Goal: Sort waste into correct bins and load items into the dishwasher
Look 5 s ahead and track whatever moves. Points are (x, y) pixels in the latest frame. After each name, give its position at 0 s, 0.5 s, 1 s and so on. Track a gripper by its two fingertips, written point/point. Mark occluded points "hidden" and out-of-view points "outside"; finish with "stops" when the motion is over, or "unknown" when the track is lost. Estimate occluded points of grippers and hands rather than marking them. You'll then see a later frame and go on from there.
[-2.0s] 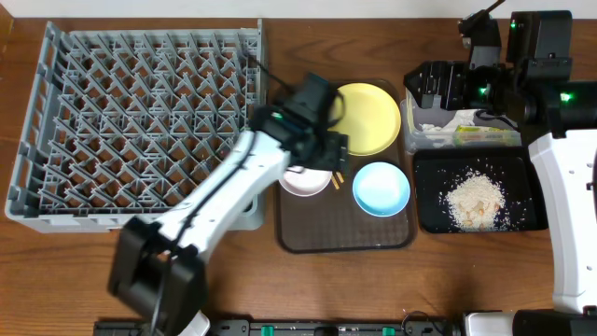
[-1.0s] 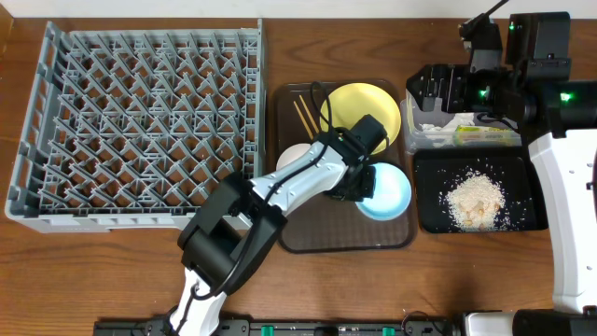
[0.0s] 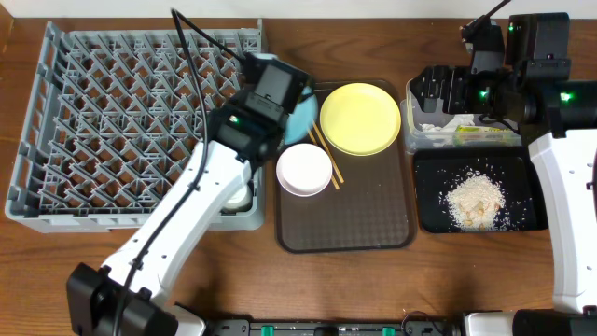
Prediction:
light blue bowl: (295, 116) (240, 112) (200, 116) (200, 120) (201, 122) (202, 124) (210, 125) (221, 130) (232, 140) stops
robot's left gripper: (253, 105)/(255, 105) (168, 107)/(169, 107) (177, 115)/(178, 115) (185, 120)/(186, 120) (184, 123)/(185, 124) (186, 120)/(187, 120) (189, 126)/(190, 126) (208, 136)/(216, 137) (222, 148)/(252, 150) (277, 133)/(315, 140) (318, 169)/(340, 171)

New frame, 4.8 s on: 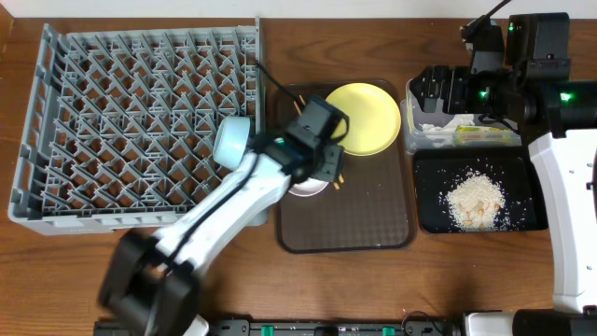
pale pink bowl: (304, 170) (304, 170) (304, 170) (304, 170) (313, 174) (324, 178) (328, 180) (331, 182) (335, 183) (340, 185) (343, 184)
robot's left gripper: (312, 157)/(337, 163) (334, 172)/(355, 173) (337, 176)/(357, 178) (331, 173)/(352, 177) (352, 176)/(372, 180) (321, 170)/(339, 171) (300, 160)/(320, 165) (306, 174)/(320, 178) (304, 178)/(322, 182) (306, 175)/(322, 174) (318, 182)/(324, 181)

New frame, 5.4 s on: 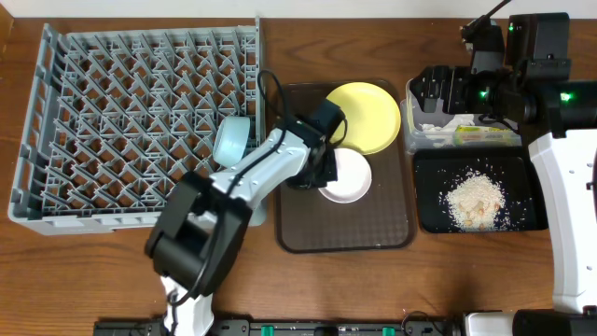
pale pink bowl: (343, 175) (293, 90) (190, 47) (197, 55) (204, 64) (213, 75) (229, 93) (234, 97) (236, 97) hidden (236, 97)
robot's left gripper: (319, 181)/(320, 181) (245, 70)/(247, 70) (174, 48)/(175, 48) (176, 61)/(177, 61) (186, 72)/(187, 73) (199, 72)/(212, 77) (218, 86)/(237, 93) (240, 81)/(274, 90) (288, 100)/(324, 101) (298, 96)/(331, 90) (306, 112)/(341, 109)

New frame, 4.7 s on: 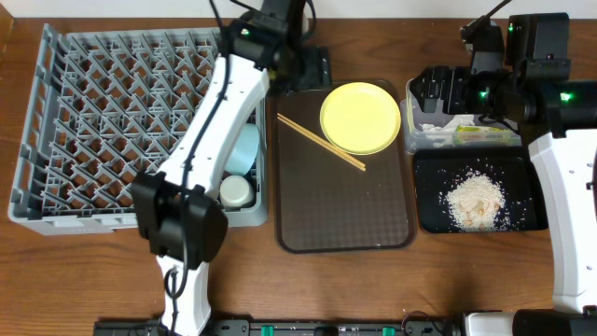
robot's left gripper: (293, 82)/(330, 76) (311, 110)/(343, 108) (308, 119)/(335, 115) (319, 116)/(340, 113) (317, 121)/(332, 119) (315, 123)/(330, 121) (321, 124)/(323, 123) (322, 124)/(323, 123) (321, 120)/(323, 120) (316, 128)/(329, 125) (319, 126)/(334, 122)

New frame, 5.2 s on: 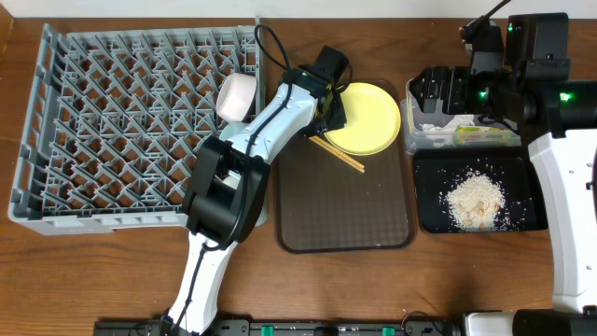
yellow plate: (360, 119) (363, 117) (367, 116) (332, 86) (297, 55) (244, 37) (189, 38) (177, 46) (169, 55) (158, 56) (151, 57)
robot's left gripper: (320, 126)/(335, 122) (326, 129)/(332, 127) (328, 127)/(329, 126) (322, 112)/(323, 111) (289, 65)/(290, 64) (182, 42)/(183, 41) (129, 23)/(131, 23) (130, 37)/(132, 38) (123, 37)/(136, 39) (135, 40)/(155, 43) (179, 58)/(181, 57)

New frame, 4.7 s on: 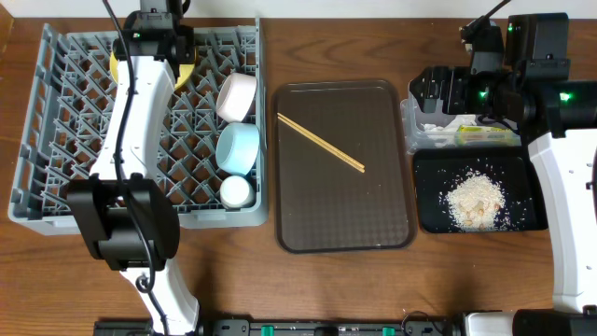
yellow plate: (153, 56) (150, 58) (160, 58) (177, 57) (183, 75) (187, 87) stops
robot's left gripper: (161, 42)/(164, 42) (186, 62)/(187, 62) (197, 71)/(199, 71) (201, 81)/(202, 81) (191, 56)/(193, 56) (233, 62)/(235, 62) (310, 118)/(316, 117) (326, 140)/(333, 138) (320, 138)/(331, 135) (317, 139)/(331, 135) (317, 135)/(333, 130)

